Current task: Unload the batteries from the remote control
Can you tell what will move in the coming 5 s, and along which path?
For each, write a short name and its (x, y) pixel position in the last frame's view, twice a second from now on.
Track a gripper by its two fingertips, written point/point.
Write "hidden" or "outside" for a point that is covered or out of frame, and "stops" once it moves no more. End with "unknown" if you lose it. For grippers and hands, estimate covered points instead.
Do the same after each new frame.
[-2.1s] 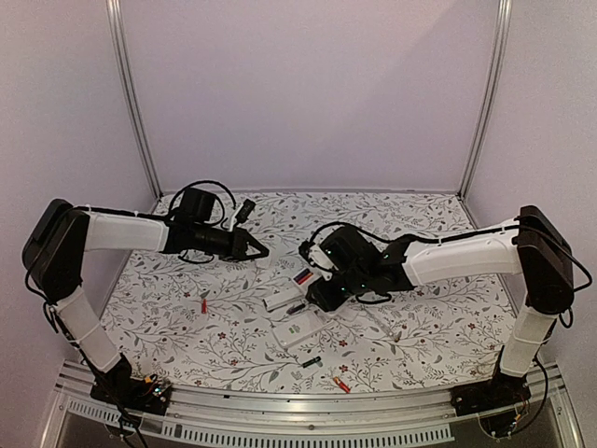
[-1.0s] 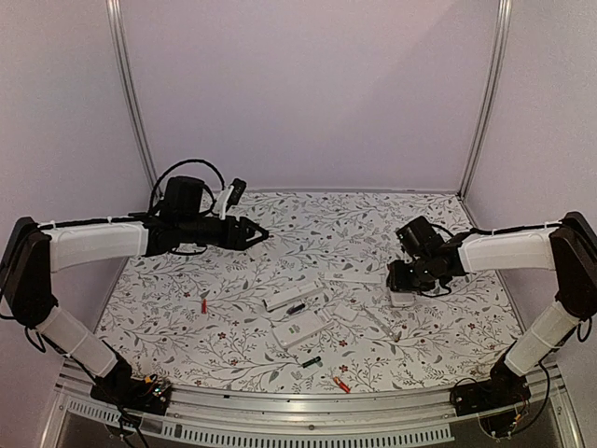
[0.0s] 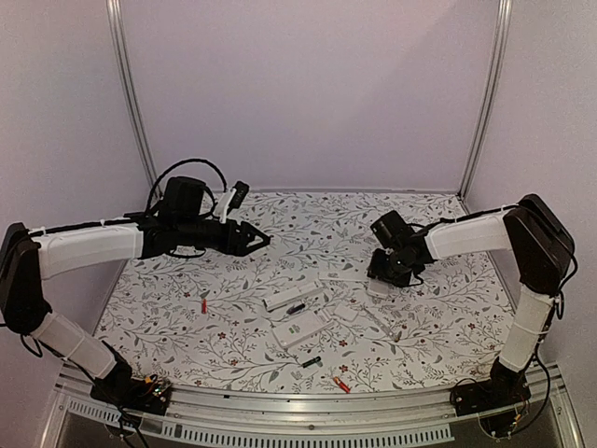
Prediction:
thin clear screwdriver: (381, 323) (381, 323) (381, 323) (381, 323) (381, 323) (381, 322) (385, 309) (350, 264) (326, 276) (325, 276) (313, 248)
robot's left gripper: (255, 238)/(269, 242) (257, 242)/(272, 246) (253, 231)/(270, 235) (245, 248)/(264, 246) (245, 249)/(264, 246) (244, 252)/(264, 249) (259, 252)/(278, 252) (302, 248)/(308, 254) (310, 246)/(310, 253) (311, 247)/(311, 247) (289, 221)/(289, 221)
robot's right gripper: (371, 273)/(388, 279) (352, 269)/(382, 279) (378, 269)/(408, 274) (379, 317)/(402, 315) (383, 329)/(399, 327) (390, 326)/(394, 325) (390, 309)/(394, 308) (359, 277)/(361, 275) (333, 287)/(332, 286) (334, 284)/(333, 283) (345, 259)/(347, 254)

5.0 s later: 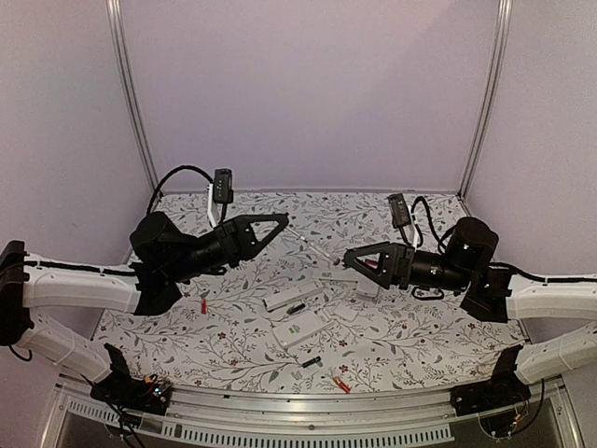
white remote control with open battery bay: (368, 278) (368, 278) (368, 278) (368, 278) (368, 278) (368, 278) hidden hidden hidden (378, 314) (371, 318)
thin clear screwdriver: (312, 245) (311, 233) (311, 232) (315, 230) (378, 223) (397, 235) (403, 241) (407, 244) (411, 246) (415, 247) (415, 251)
red battery: (372, 263) hidden hidden hidden (372, 263) (372, 263) hidden hidden hidden (395, 307) (388, 311)
dark blue battery: (372, 261) hidden hidden hidden (372, 261) (372, 261) hidden hidden hidden (399, 306) (392, 310)
robot's left gripper: (287, 218)/(287, 218) (281, 207)/(281, 207) (280, 206)/(280, 206) (284, 211)/(288, 211) (311, 251)/(331, 250) (342, 281)/(370, 284) (349, 286)/(381, 295) (354, 286)/(375, 295) (352, 287)/(370, 296) (370, 282)/(383, 298) (343, 327)/(352, 343)
robot's right gripper: (345, 257)/(347, 253) (320, 240)/(322, 241) (312, 236)/(313, 236) (316, 234)/(316, 235) (379, 224)/(382, 225) (404, 243)/(407, 244) (411, 248)/(414, 249) (411, 248)/(414, 249) (416, 250)/(419, 251) (423, 248)/(426, 249) (424, 252)/(427, 253)

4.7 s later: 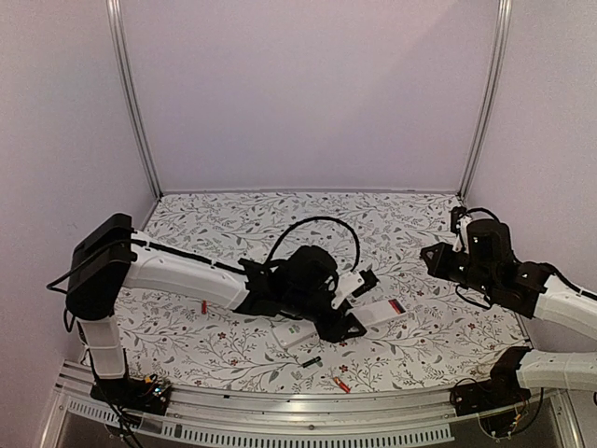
white remote control with open battery bay: (378, 314) (365, 322) (353, 331) (350, 333) stops
thin clear screwdriver: (417, 248) (414, 253) (411, 258) (402, 280) (394, 302) (391, 316) (389, 326) (386, 326) (386, 326) (385, 314) (386, 316)
red battery: (395, 307) (382, 315) (368, 323) (366, 325) stops
dark blue battery: (399, 306) (386, 314) (372, 321) (369, 323) stops
robot's left gripper: (355, 315)/(364, 332) (334, 333)/(343, 349) (327, 331)/(339, 352) (337, 318)/(350, 345) (337, 323)/(348, 351) (340, 324)/(349, 350) (341, 327)/(348, 347) (341, 327)/(347, 346) (337, 325)/(344, 343) (337, 322)/(343, 341) (335, 323)/(338, 343)
robot's right gripper: (424, 251)/(427, 252) (424, 253)/(427, 254) (421, 257)/(424, 258) (410, 281)/(413, 281) (404, 305)/(406, 305) (401, 320)/(403, 320) (398, 328)/(401, 328) (394, 332)/(397, 333) (393, 330)/(395, 331) (393, 316)/(395, 317) (406, 321)/(409, 322)

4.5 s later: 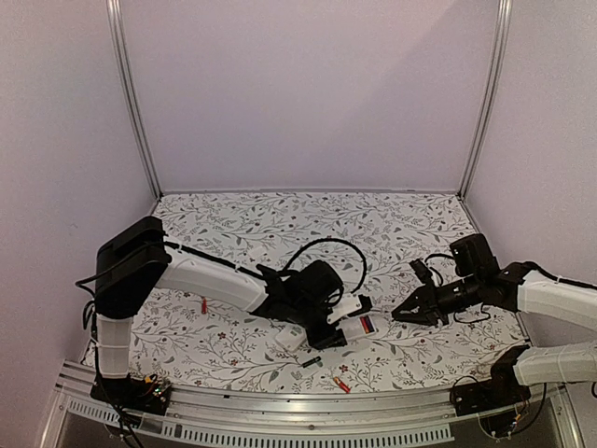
white remote control with open battery bay: (349, 330) (347, 331) (345, 332) (343, 333) (343, 333) (340, 332) (339, 331) (339, 331) (339, 330) (340, 323) (340, 317)
thin clear screwdriver: (385, 314) (386, 317) (386, 320) (387, 323) (384, 322) (379, 323) (376, 324) (378, 326) (374, 331) (371, 334) (380, 319)
red battery: (365, 325) (364, 327) (363, 329) (363, 331) (361, 331) (359, 329) (356, 328) (357, 328) (360, 335) (365, 346) (367, 350)
dark blue battery: (369, 324) (369, 326) (368, 328) (368, 330) (366, 330) (363, 329) (361, 329) (362, 329) (362, 327) (362, 318) (361, 312)
robot's left gripper: (337, 322)/(343, 341) (335, 324)/(338, 343) (336, 324)/(337, 344) (335, 324)/(337, 344) (335, 325)/(337, 344) (332, 325)/(335, 345) (330, 324)/(332, 343) (330, 323)/(332, 342) (329, 323)/(332, 342) (330, 309)/(334, 328) (329, 310)/(334, 328)
robot's right gripper: (395, 315)/(396, 316) (406, 322)/(409, 323) (398, 321)/(401, 321) (395, 323)/(398, 324) (391, 320)/(394, 321) (383, 323)/(386, 324) (380, 324)/(382, 325) (384, 328)/(386, 329) (383, 332)/(386, 333) (379, 341)/(381, 341) (396, 318)/(399, 318)

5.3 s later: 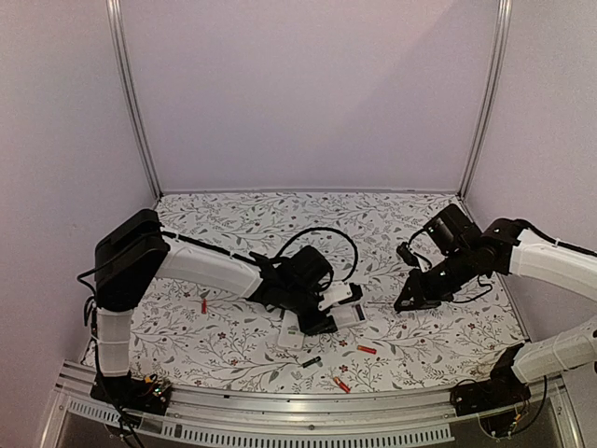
thin clear screwdriver: (388, 303) (382, 311) (378, 313) (375, 315) (373, 317) (377, 310) (381, 295) (385, 279) (379, 294) (373, 306) (372, 308)
dark blue battery: (360, 313) (359, 313) (359, 313) (357, 313) (349, 335) (352, 349) stops
robot's left gripper: (329, 311)/(334, 329) (329, 312)/(334, 330) (329, 312)/(334, 330) (329, 312)/(334, 331) (329, 313)/(334, 331) (328, 312)/(333, 331) (331, 285)/(342, 311) (256, 208)/(284, 213) (210, 234)/(237, 229) (210, 234)/(236, 230) (209, 229)/(236, 228)
robot's right gripper: (397, 308)/(400, 307) (391, 314)/(394, 313) (387, 315)/(390, 314) (384, 316)/(388, 315) (380, 320)/(383, 321) (380, 319)/(383, 320) (398, 293)/(401, 293) (391, 280)/(394, 280) (385, 298)/(388, 298) (379, 299)/(396, 302) (363, 269)/(393, 271)

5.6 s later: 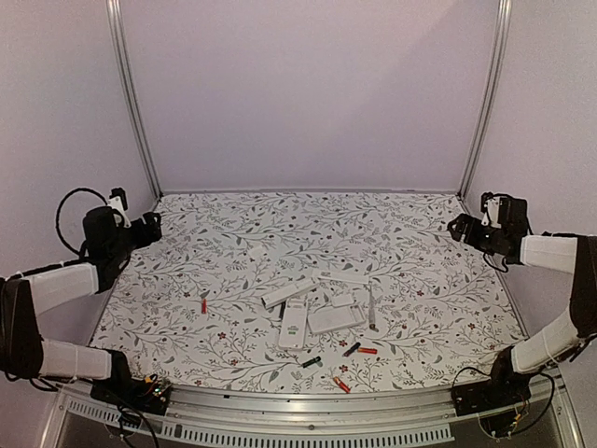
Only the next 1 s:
robot's left gripper: (133, 225)/(160, 216) (125, 240)/(155, 235) (128, 240)/(158, 236)
robot's right gripper: (448, 224)/(473, 235) (472, 240)/(499, 247) (477, 231)/(505, 239)

